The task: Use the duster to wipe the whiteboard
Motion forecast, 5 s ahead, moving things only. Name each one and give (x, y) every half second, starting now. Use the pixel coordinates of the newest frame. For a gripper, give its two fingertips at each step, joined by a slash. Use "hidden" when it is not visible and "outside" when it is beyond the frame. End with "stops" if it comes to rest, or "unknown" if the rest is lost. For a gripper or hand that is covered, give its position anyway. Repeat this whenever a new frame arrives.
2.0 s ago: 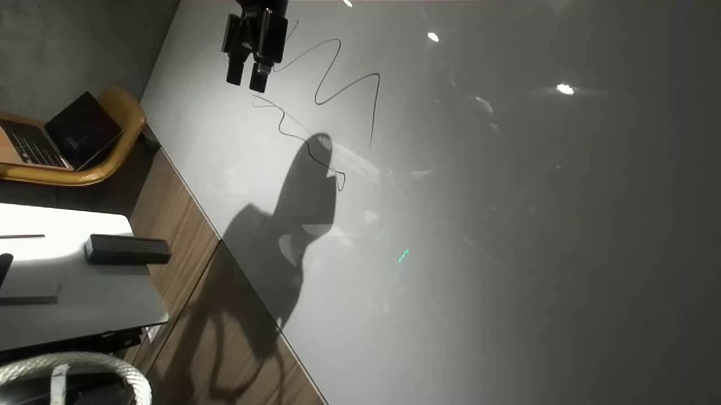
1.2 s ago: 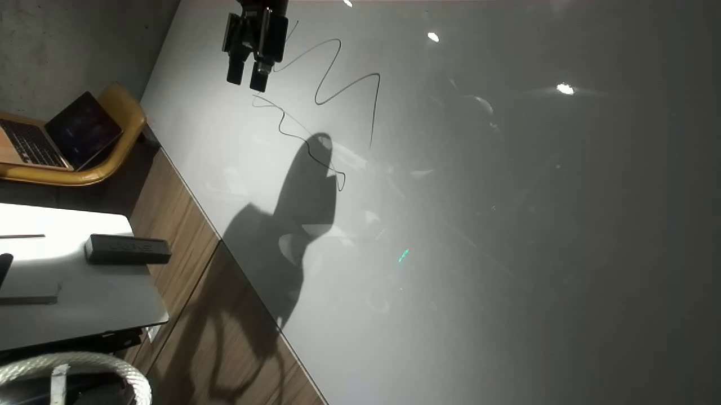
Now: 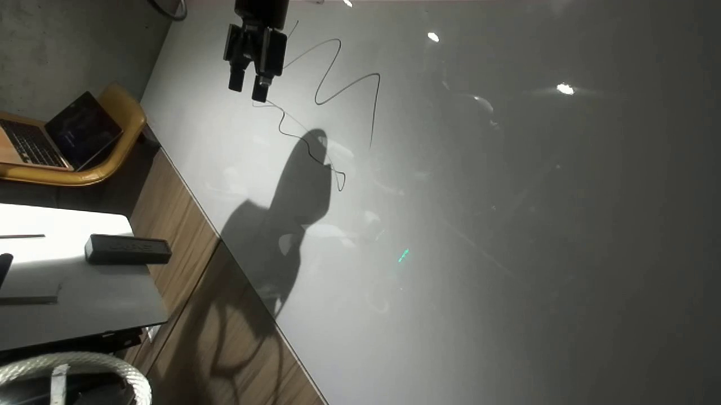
black rectangular duster: (127, 250) (127, 250) (127, 250) (127, 250) (127, 250) (127, 250) (127, 250) (127, 250) (127, 250) (145, 239) (204, 181)
gripper: (259, 101)/(237, 92) (237, 135)/(223, 121) (173, 182)/(162, 164) (163, 212)/(153, 189) (159, 232)/(148, 207) (145, 243)/(134, 217) (135, 253)/(126, 226) (132, 259)/(123, 232) (127, 258)/(121, 241) (141, 250)/(134, 235) (205, 187)/(193, 178)

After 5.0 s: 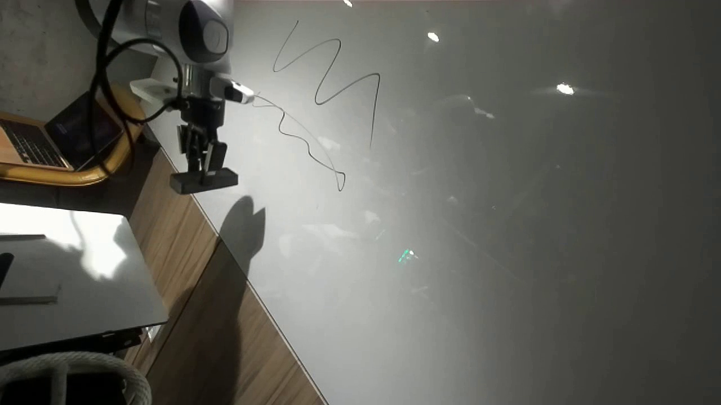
black rectangular duster: (204, 181) (257, 99) (269, 71) (279, 48) (303, 45) (339, 60) (375, 75) (393, 85) (371, 72) (332, 62) (308, 64)
gripper: (205, 187)/(193, 178) (261, 102)/(248, 98) (285, 55)/(272, 55) (288, 42)/(276, 43) (295, 41)/(283, 41) (322, 46)/(310, 48) (371, 73)/(359, 77) (416, 107)/(402, 107) (370, 75)/(357, 72) (336, 72)/(323, 67) (309, 72)/(295, 67)

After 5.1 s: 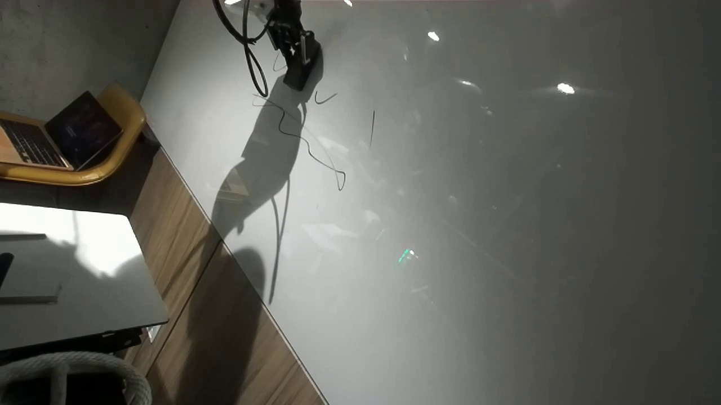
black rectangular duster: (302, 64) (276, 53) (270, 54) (295, 79) (333, 107) (387, 146) (379, 160) (346, 174) (342, 172) (326, 150) (303, 122)
gripper: (306, 72)/(292, 67) (280, 59)/(266, 56) (277, 62)/(263, 59) (301, 87)/(287, 85) (338, 114)/(325, 112) (395, 156)/(380, 152) (394, 168)/(380, 162) (345, 184)/(332, 176) (346, 185)/(332, 178) (335, 165)/(321, 160) (307, 132)/(293, 128)

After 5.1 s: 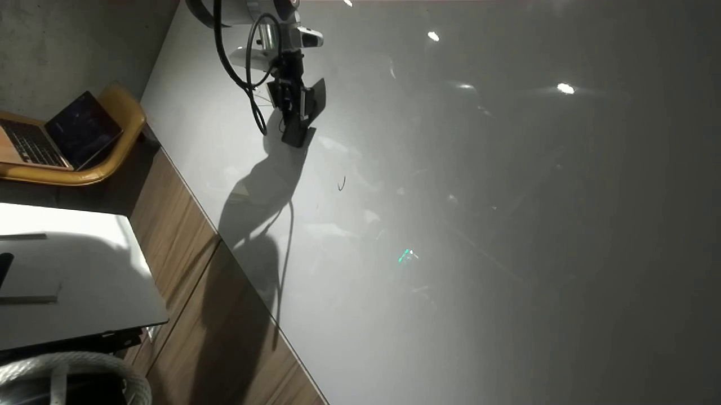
black rectangular duster: (300, 118) (277, 103) (254, 93) (244, 93) (249, 97) (268, 112) (301, 141) (359, 183) (400, 206) (360, 179) (338, 143)
gripper: (303, 129)/(290, 125) (282, 113)/(269, 109) (260, 104)/(247, 101) (249, 103)/(236, 100) (253, 106)/(241, 104) (273, 122)/(261, 120) (305, 151)/(294, 149) (366, 196)/(353, 192) (411, 226)/(396, 219) (363, 191)/(350, 184) (342, 154)/(327, 149)

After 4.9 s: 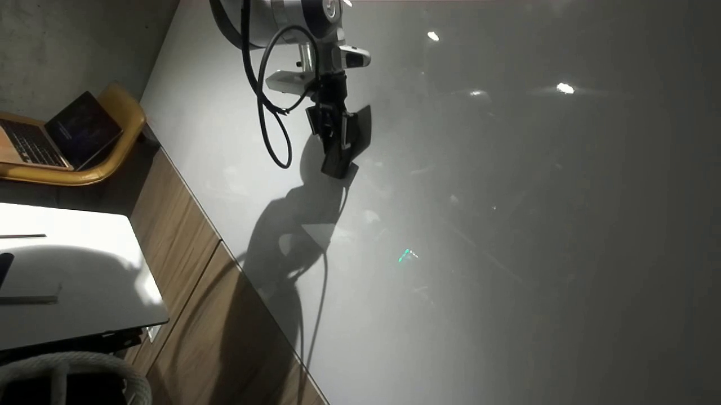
black rectangular duster: (340, 147) (318, 109) (294, 80) (271, 95) (239, 140) (194, 178) (150, 216) (127, 239) (124, 246) (122, 250) (124, 252)
gripper: (344, 159)/(330, 154) (328, 125)/(313, 122) (297, 84)/(283, 82) (280, 106)/(266, 103) (240, 159)/(225, 155) (178, 220)/(165, 208) (141, 233)/(131, 219) (124, 249)/(114, 233) (129, 253)/(119, 238) (121, 256)/(112, 240) (126, 261)/(111, 234)

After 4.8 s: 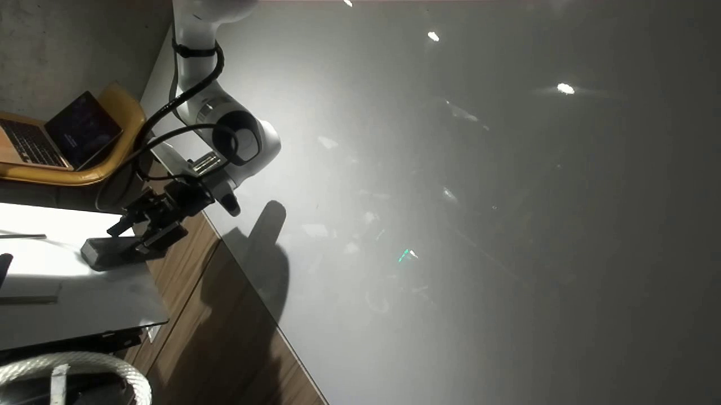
gripper: (124, 258)/(111, 237) (130, 261)/(114, 233) (164, 250)/(141, 226) (142, 261)/(116, 234) (123, 259)/(96, 230) (114, 256)/(87, 226) (113, 254)/(85, 225) (172, 228)/(140, 205) (228, 167)/(196, 151) (221, 149)/(189, 133) (204, 142)/(173, 125)

